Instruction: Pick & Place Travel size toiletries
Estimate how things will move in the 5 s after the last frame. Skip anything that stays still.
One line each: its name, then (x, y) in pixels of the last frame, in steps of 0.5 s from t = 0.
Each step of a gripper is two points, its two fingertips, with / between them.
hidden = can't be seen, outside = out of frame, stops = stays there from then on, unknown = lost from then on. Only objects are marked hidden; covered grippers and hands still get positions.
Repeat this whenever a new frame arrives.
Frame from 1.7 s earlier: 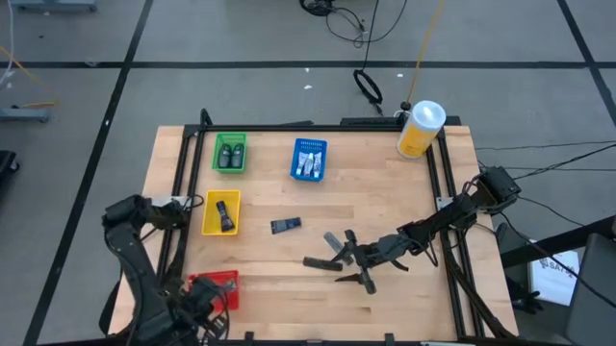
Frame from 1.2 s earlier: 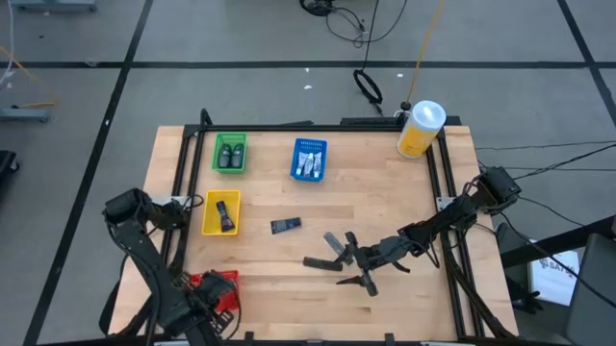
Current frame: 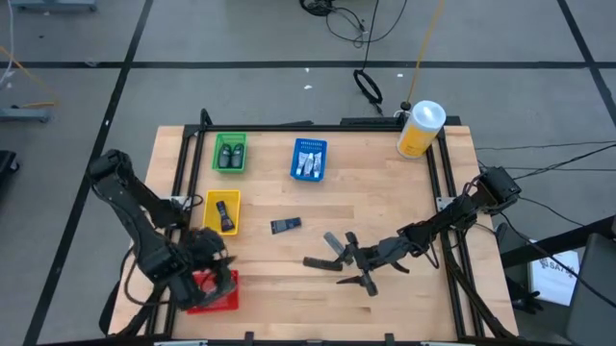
dark blue toiletry tube: (286, 225) (286, 225) (286, 225) (286, 225) hidden hidden hidden hidden hidden hidden (232, 216)
robot's left gripper: (227, 248)/(235, 258) (304, 247)/(307, 261) (313, 234)/(318, 246) (295, 217)/(302, 227) (290, 220)/(296, 230) (277, 217)/(281, 221) (237, 203)/(241, 206) (222, 205)/(227, 206) (219, 205)/(230, 206) (237, 200)/(250, 205) (298, 221)/(306, 236)
robot's right gripper: (336, 282)/(331, 265) (340, 275)/(335, 259) (351, 289)/(345, 274) (351, 289)/(345, 273) (351, 289)/(345, 274) (351, 289)/(345, 273) (351, 289)/(345, 273) (350, 289)/(345, 274) (350, 289)/(345, 274) (351, 289)/(345, 273) (348, 274)/(346, 258)

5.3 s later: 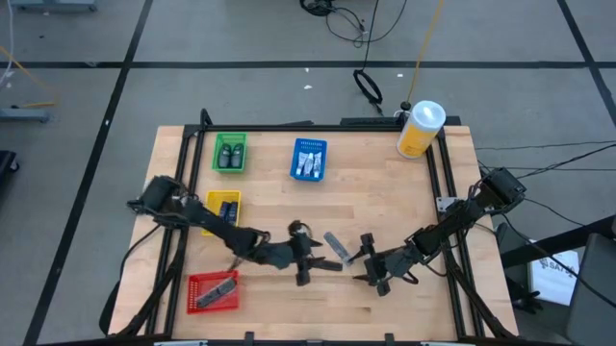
robot's left gripper: (324, 245)/(326, 257) (324, 251)/(324, 252) (323, 260)/(323, 260) (326, 265)/(326, 265) (330, 264)/(330, 265) (332, 266)/(332, 266) (321, 265)/(321, 265) (322, 266)/(322, 266) (323, 269)/(323, 269) stops
robot's right gripper: (352, 277)/(348, 262) (347, 275)/(343, 260) (342, 274)/(337, 260) (340, 267)/(336, 253) (338, 269)/(335, 255) (336, 270)/(333, 255) (336, 278)/(331, 263) (329, 279)/(323, 265) (328, 271)/(325, 258) (328, 268)/(325, 257) (328, 265)/(326, 254)

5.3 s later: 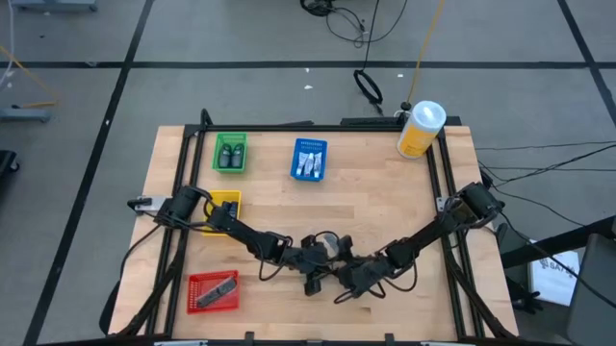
black comb: (322, 269) (318, 268) (315, 264) (314, 264) (313, 265) (284, 274) (229, 289) (213, 289) (216, 284) stops
robot's left gripper: (325, 275)/(325, 275) (314, 267)/(314, 267) (307, 254)/(308, 255) (319, 261)/(320, 272) (317, 262)/(318, 264) (305, 276)/(305, 276) (212, 303)/(213, 303) (207, 295)/(207, 295) (209, 284)/(213, 290) (241, 255)/(249, 269) (302, 250)/(307, 265)
robot's right gripper: (330, 270)/(327, 259) (332, 273)/(332, 273) (328, 263)/(328, 263) (328, 262)/(328, 261) (328, 262)/(328, 261) (330, 272)/(328, 261) (332, 276)/(330, 260) (330, 277)/(328, 261) (330, 276)/(328, 261) (332, 275)/(330, 260) (352, 247)/(354, 234)

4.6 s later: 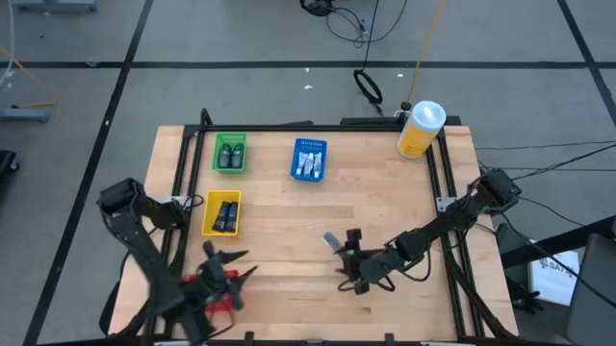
robot's left gripper: (250, 251)/(258, 265) (313, 252)/(316, 267) (332, 263)/(332, 266) (333, 256)/(333, 256) (334, 259)/(334, 259) (334, 261)/(334, 261) (334, 264)/(334, 265) (344, 283)/(342, 287) (352, 278)/(350, 284) (349, 232)/(348, 251) (347, 236)/(348, 248)
robot's right gripper: (334, 269)/(333, 254) (354, 244)/(357, 233) (352, 260)/(351, 249) (349, 263)/(348, 250) (340, 268)/(340, 253) (340, 273)/(339, 260) (342, 264)/(342, 262) (354, 241)/(355, 241) (360, 246)/(360, 246) stops

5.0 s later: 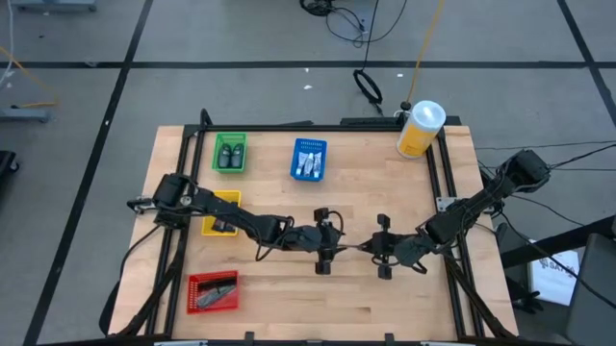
grey plastic-wrapped comb: (347, 246) (347, 249) (336, 270) (289, 299) (241, 297) (212, 294) stops
robot's left gripper: (347, 236)/(348, 248) (344, 247)/(344, 248) (330, 268)/(330, 269) (279, 306)/(278, 306) (205, 308)/(205, 309) (197, 303)/(197, 303) (204, 297)/(205, 299) (199, 288)/(205, 300) (248, 258)/(252, 270) (306, 217)/(305, 228) (271, 194)/(271, 205)
robot's right gripper: (358, 247)/(358, 247) (358, 247)/(358, 247) (358, 280)/(351, 264) (356, 276)/(351, 257) (357, 276)/(351, 257) (357, 276)/(351, 257) (357, 276)/(351, 257) (356, 276)/(351, 257) stops

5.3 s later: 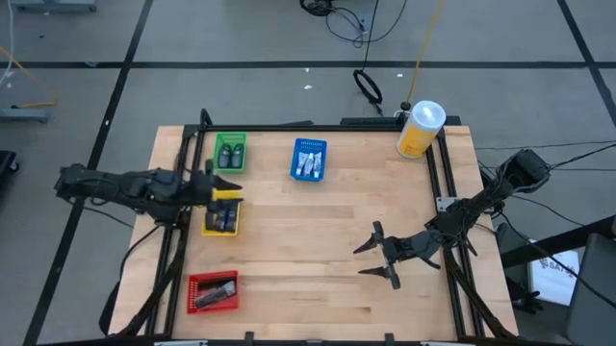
robot's left gripper: (245, 187)/(246, 198) (230, 192)/(230, 200) (237, 195)/(237, 195) (240, 205)/(240, 205) stops
robot's right gripper: (358, 271)/(354, 252) (358, 270)/(354, 252) (358, 270)/(354, 252) (358, 270)/(354, 252) (358, 270)/(354, 252) (354, 257)/(352, 238) (356, 257)/(354, 237) (361, 265)/(355, 246) (372, 246)/(371, 243) (378, 226)/(378, 226) (381, 214)/(381, 214)

